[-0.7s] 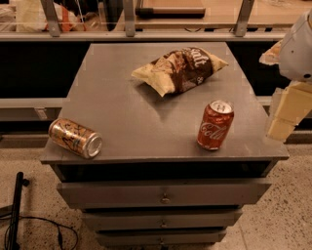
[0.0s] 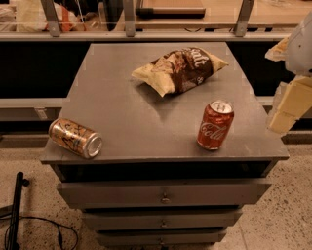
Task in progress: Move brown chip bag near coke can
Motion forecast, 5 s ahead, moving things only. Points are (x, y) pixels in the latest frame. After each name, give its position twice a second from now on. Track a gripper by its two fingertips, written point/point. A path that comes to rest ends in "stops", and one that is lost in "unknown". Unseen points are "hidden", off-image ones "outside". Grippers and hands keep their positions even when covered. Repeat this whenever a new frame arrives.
robot gripper with yellow fingers: (273, 134)/(267, 56) (279, 117)/(284, 44) (272, 104)/(286, 36) (257, 93)/(282, 30) (242, 86)/(274, 30) (232, 82)/(266, 31) (230, 82)/(264, 33) (222, 84)/(255, 38) (214, 81)/(246, 37) (202, 74)/(232, 35) (197, 78)/(220, 43)

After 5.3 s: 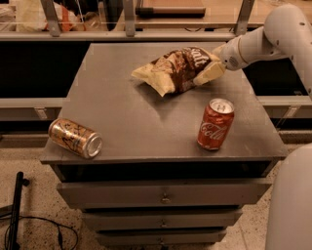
brown chip bag: (179, 71) (179, 69) (178, 68) (184, 67) (191, 70) (194, 76) (195, 83) (195, 87) (193, 89) (190, 95) (189, 97)
robot gripper with yellow fingers: (195, 82)/(212, 51) (197, 78)/(208, 55) (198, 75)/(205, 59) (207, 67)/(211, 56) (213, 67)/(216, 56) (215, 70)/(220, 59) (218, 77)/(222, 65) (219, 83)/(223, 70) (217, 87)/(221, 74) (213, 92)/(221, 69) (210, 96)/(226, 61)

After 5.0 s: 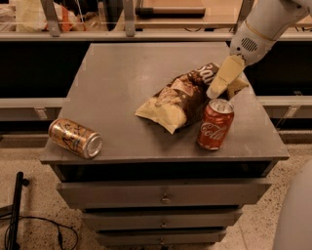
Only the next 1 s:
robot gripper with yellow fingers: (210, 96)/(226, 61) (216, 94)/(234, 60) (225, 95)/(245, 60)

